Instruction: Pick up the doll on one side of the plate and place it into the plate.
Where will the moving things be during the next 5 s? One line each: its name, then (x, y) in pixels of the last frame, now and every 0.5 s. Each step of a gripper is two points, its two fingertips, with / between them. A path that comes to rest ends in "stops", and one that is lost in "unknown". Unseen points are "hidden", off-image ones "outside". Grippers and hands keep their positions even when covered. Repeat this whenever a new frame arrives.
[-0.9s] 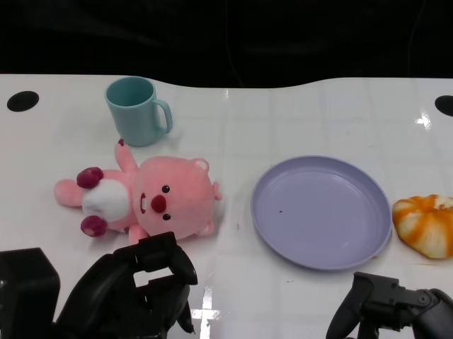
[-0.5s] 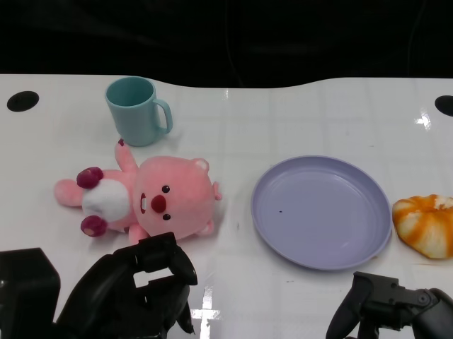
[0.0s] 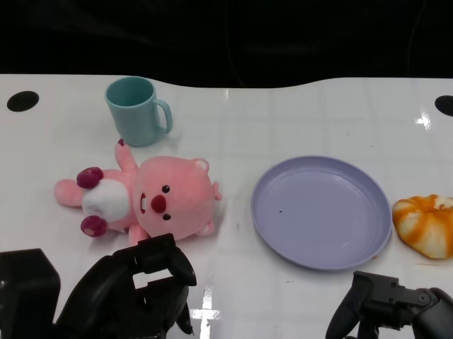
pink plush doll: (145, 196) (145, 196) (145, 196) (145, 196) (145, 196) (145, 196) (146, 196) (147, 194) (147, 195) (149, 199) (157, 205)
left gripper: (191, 333)/(194, 285) (194, 319)/(198, 273) (186, 258)/(195, 206) (166, 230)/(169, 148) (134, 220)/(145, 130) (121, 219)/(137, 140) (117, 219)/(136, 157) (119, 219)/(134, 172) (119, 221)/(131, 176) (123, 226)/(134, 182) (131, 230)/(144, 184)

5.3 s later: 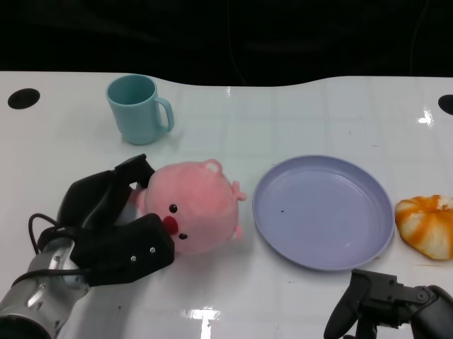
pink plush doll: (163, 209) (208, 190) (273, 175) (314, 175) (314, 183) (313, 190) (313, 195) stops
left gripper: (136, 232)/(151, 184) (181, 210)/(197, 159) (245, 196)/(259, 144) (285, 198)/(299, 142) (287, 204)/(310, 133) (289, 210)/(321, 124) (285, 214)/(316, 114) (279, 230)/(291, 133) (247, 229)/(262, 185) (225, 274)/(234, 233) (207, 332)/(206, 278)
right gripper: (347, 338)/(326, 338) (339, 338)/(318, 338) (332, 338)/(311, 338) (329, 338)/(308, 338) (331, 338)/(310, 338) (333, 338)/(312, 338) (337, 338)/(316, 338) (340, 338)/(319, 338) stops

